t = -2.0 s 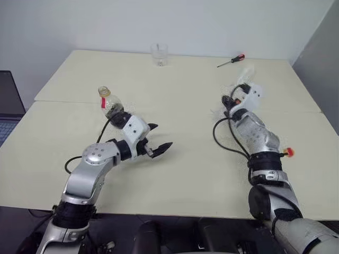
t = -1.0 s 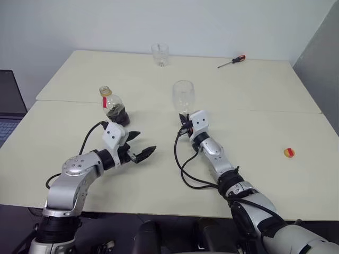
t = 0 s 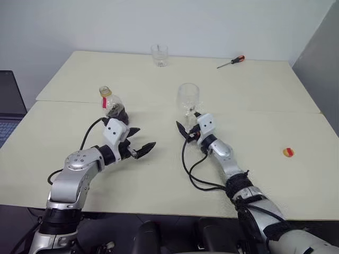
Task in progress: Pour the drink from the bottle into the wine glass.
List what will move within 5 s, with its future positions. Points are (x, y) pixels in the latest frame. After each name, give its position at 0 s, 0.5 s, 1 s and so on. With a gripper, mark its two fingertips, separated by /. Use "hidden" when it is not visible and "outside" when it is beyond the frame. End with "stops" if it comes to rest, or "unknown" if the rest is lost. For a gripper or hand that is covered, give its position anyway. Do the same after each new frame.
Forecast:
plastic cola bottle: (114, 107) (116, 107) (118, 107) (118, 107) (118, 107) (124, 105) (128, 104) (139, 66) (161, 77) (165, 78) (167, 76)
left gripper: (140, 129)/(156, 142) (122, 124)/(140, 135) (103, 119)/(124, 127) (102, 112)/(124, 119) (106, 108)/(128, 115) (119, 105)/(141, 110) (124, 103)/(140, 106) (135, 68)/(149, 71) (157, 71)/(164, 83) (160, 69)/(164, 84) (162, 67)/(164, 82)
right gripper: (176, 121)/(194, 112) (184, 116)/(198, 99) (192, 107)/(202, 84) (187, 110)/(196, 85) (182, 113)/(191, 88) (188, 110)/(199, 86) (202, 112)/(216, 90) (220, 120)/(239, 105) (202, 123)/(224, 109) (201, 132)/(223, 117) (201, 133)/(222, 118)

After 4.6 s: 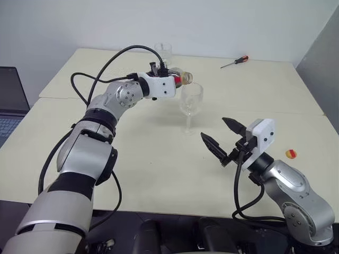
plastic cola bottle: (166, 78) (167, 76) (168, 74) (167, 73) (168, 71) (168, 68) (168, 65) (167, 61) (165, 59) (164, 57) (163, 56)
left gripper: (160, 69)/(164, 84) (163, 67)/(163, 81) (165, 65)/(162, 79) (164, 63)/(161, 77) (165, 61)/(161, 76) (166, 59)/(160, 72) (166, 56)/(160, 69) (164, 52)/(159, 65) (163, 50)/(157, 64) (161, 48)/(155, 62) (158, 47)/(156, 62)

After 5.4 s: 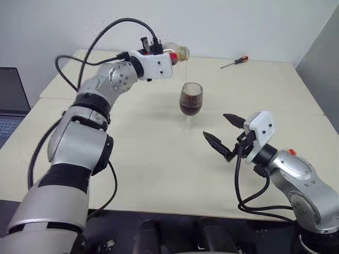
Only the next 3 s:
plastic cola bottle: (162, 56) (130, 76) (119, 100) (118, 103) (117, 105) stops
left gripper: (154, 47)/(157, 62) (125, 77)/(139, 80) (114, 100)/(129, 101) (113, 101)/(131, 103) (111, 102)/(134, 105) (104, 103)/(127, 106) (91, 73)/(116, 83)
right gripper: (203, 132)/(223, 114) (188, 107)/(209, 82) (169, 128)/(183, 102) (172, 131)/(185, 105) (174, 134)/(188, 109) (177, 129)/(190, 106) (186, 125)/(198, 101)

